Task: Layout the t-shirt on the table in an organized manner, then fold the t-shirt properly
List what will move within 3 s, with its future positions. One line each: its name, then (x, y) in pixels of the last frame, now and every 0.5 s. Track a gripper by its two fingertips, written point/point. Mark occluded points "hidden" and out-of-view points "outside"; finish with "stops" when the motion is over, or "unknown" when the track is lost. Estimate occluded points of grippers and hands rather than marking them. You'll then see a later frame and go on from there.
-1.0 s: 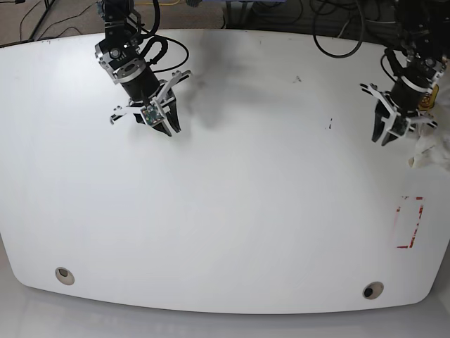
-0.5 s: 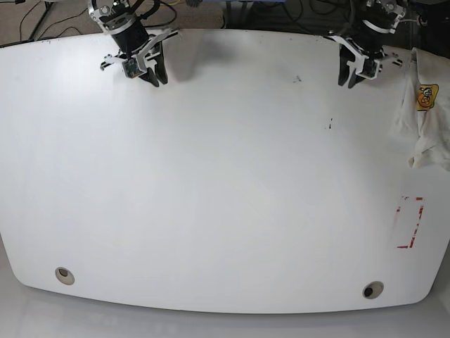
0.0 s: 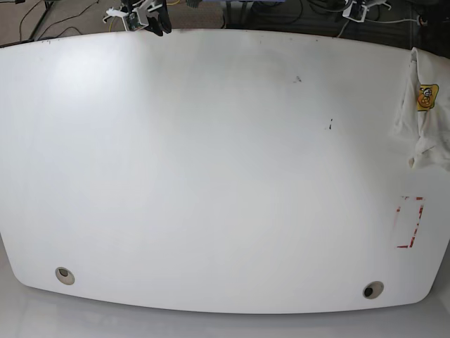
robot's left gripper: (335, 18)/(328, 15) outside outside outside outside outside outside
robot's right gripper: (166, 31)/(160, 33) outside outside outside outside outside outside

